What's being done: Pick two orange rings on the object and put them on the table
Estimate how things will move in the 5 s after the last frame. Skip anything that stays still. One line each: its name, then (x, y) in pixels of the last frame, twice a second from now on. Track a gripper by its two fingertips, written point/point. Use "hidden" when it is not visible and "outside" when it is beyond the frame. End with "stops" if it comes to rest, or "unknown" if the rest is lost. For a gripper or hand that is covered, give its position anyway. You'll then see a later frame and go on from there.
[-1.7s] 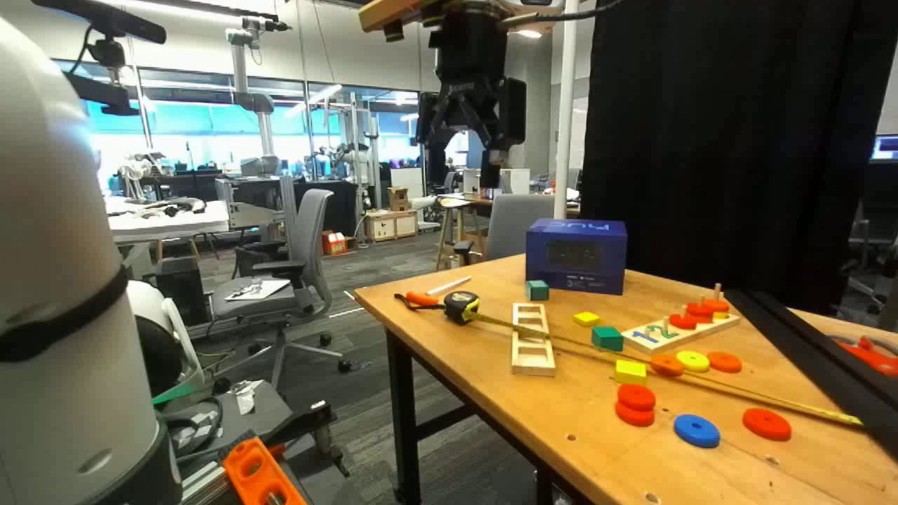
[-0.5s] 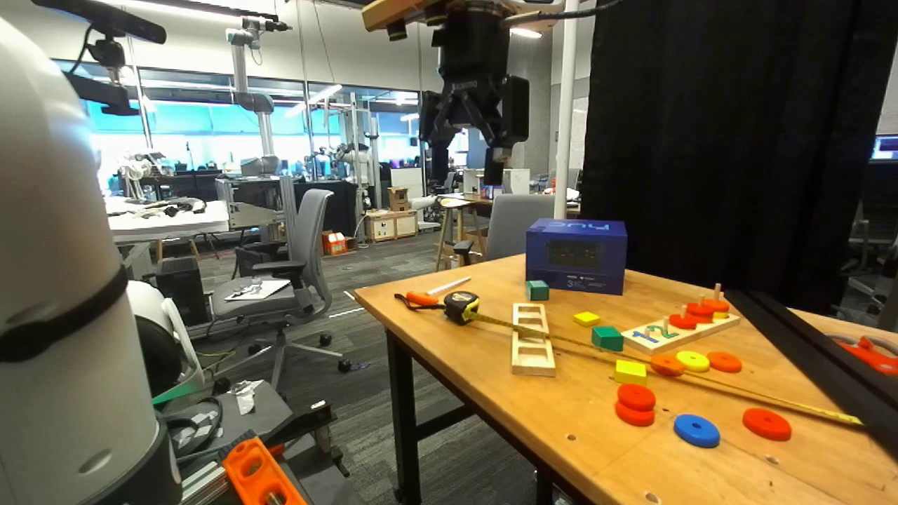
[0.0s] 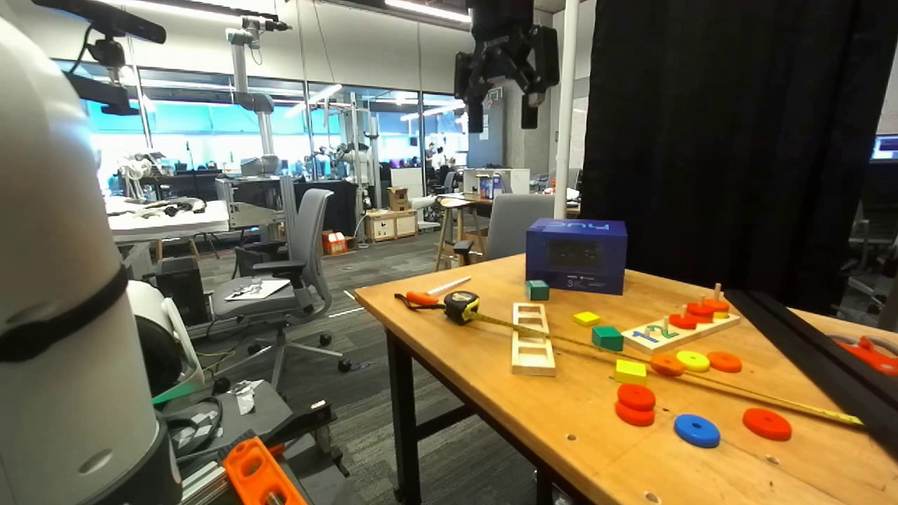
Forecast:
gripper: (531, 128)/(480, 133) (591, 107)/(544, 114) (664, 157)/(611, 163) (705, 216)/(647, 216) (726, 260)/(665, 252) (719, 283)/(661, 270) (721, 304)/(663, 288) (733, 317)/(673, 299) (745, 319)/(684, 301) stops

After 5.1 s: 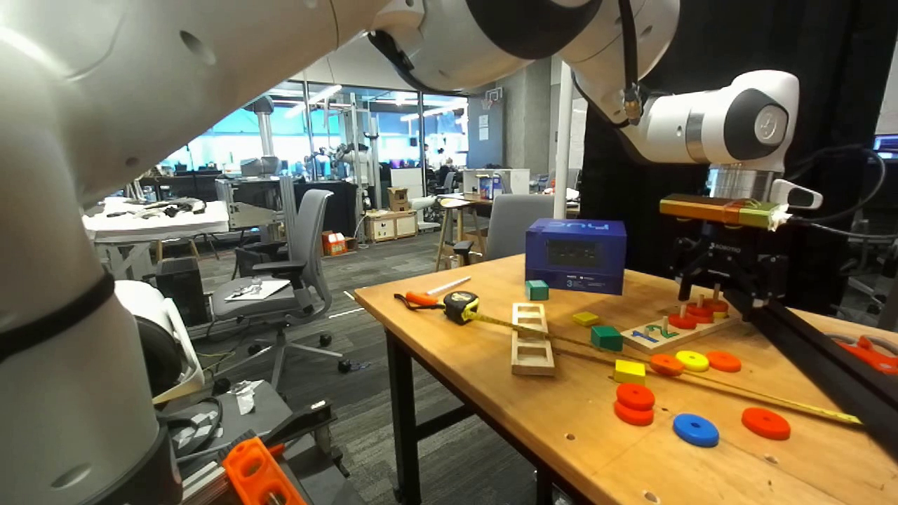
red-orange ring: (699, 309) (701, 310) (709, 312) (712, 309) (721, 292) (738, 283) (751, 317) (764, 352) (770, 368) stops
gripper: (748, 321)/(687, 302) (740, 321)/(695, 307) (729, 319)/(704, 311) (732, 315)/(707, 308) (739, 298)/(714, 291) (763, 282)/(735, 276) (790, 318)/(759, 308) (797, 366)/(765, 353) (800, 380)/(763, 362) (830, 366)/(750, 333) (827, 319)/(747, 293)

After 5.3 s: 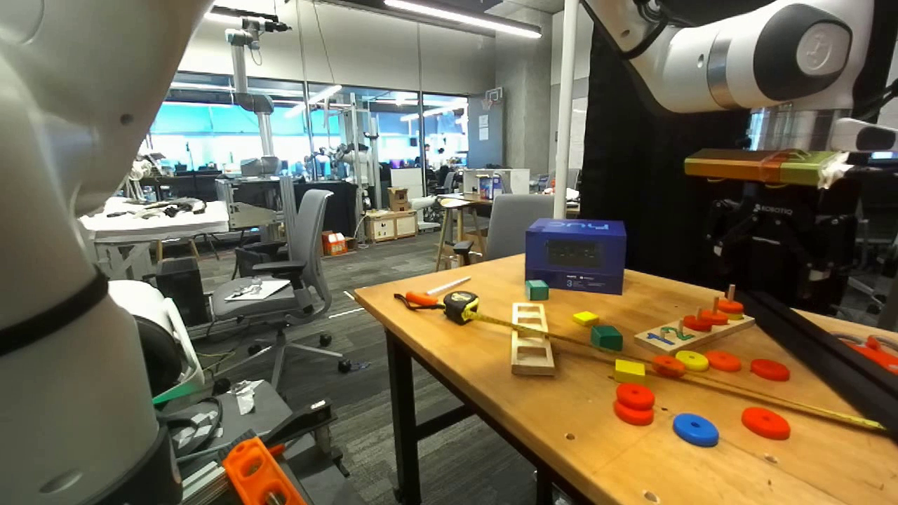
gripper: (804, 297)/(730, 275) (769, 283)/(702, 265) (748, 279)/(685, 262) (740, 289)/(678, 272) (737, 301)/(676, 283) (734, 311)/(673, 292) (731, 318)/(671, 298) (738, 319)/(677, 299) (742, 325)/(680, 304) (749, 325)/(687, 304) (750, 326)/(688, 305)

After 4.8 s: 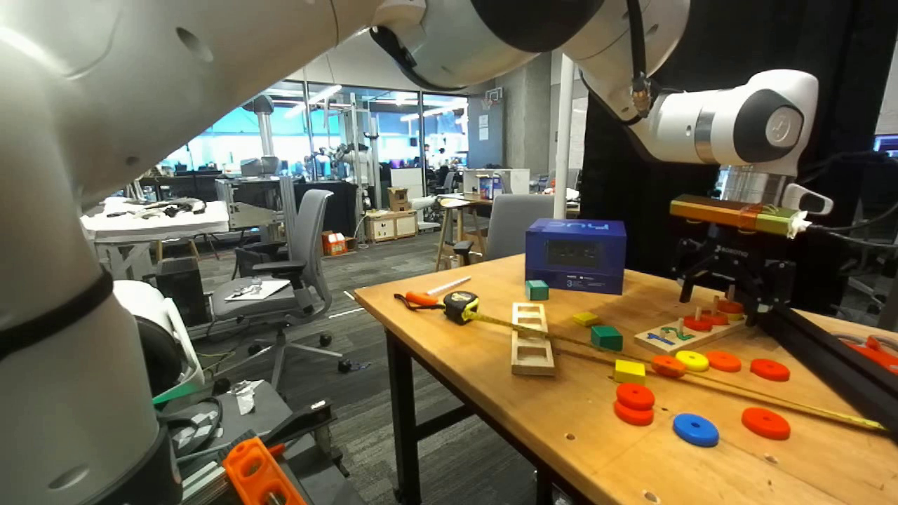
orange ring: (714, 318) (715, 318) (715, 318) (718, 317) (726, 308) (749, 289) (782, 268) (812, 280) (784, 316) (762, 338) (752, 350)
wooden numbered peg board: (695, 331) (695, 331) (696, 331) (698, 331) (707, 332) (716, 333) stops
gripper: (750, 325)/(688, 304) (751, 326)/(689, 305) (734, 324)/(704, 314) (734, 322)/(706, 313) (744, 315)/(715, 306) (768, 286)/(737, 279) (801, 257)/(767, 251) (845, 283)/(804, 274) (820, 329)/(779, 315) (778, 350)/(741, 334) (772, 360)/(735, 343)

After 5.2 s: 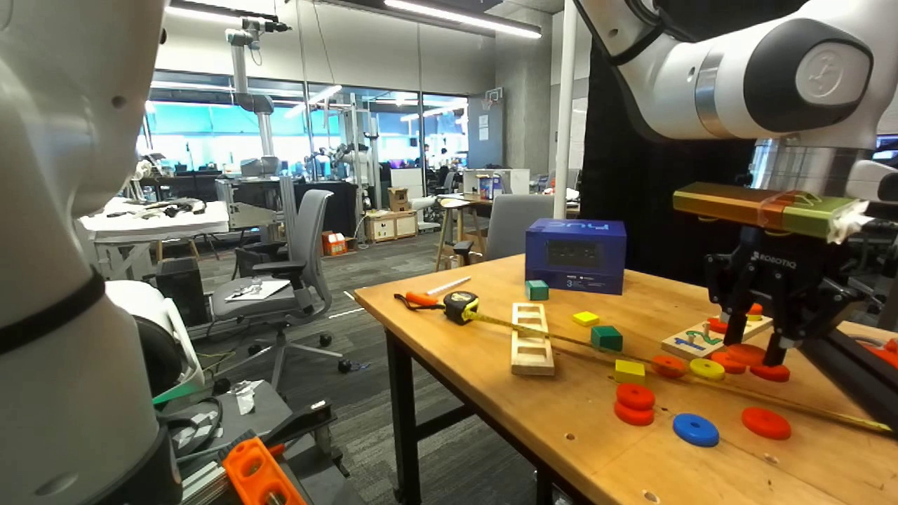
orange ring: (748, 355) (756, 372) (776, 382) (791, 389) (797, 394) stops
gripper: (772, 364)/(735, 347) (778, 383)/(741, 364) (804, 397)/(764, 376) (824, 397)/(773, 372) (857, 393)/(761, 350) (868, 289)/(766, 260) (789, 147)/(692, 143) (673, 97)/(593, 106) (579, 119)/(519, 127) (528, 121)/(480, 130) (500, 125)/(453, 134)

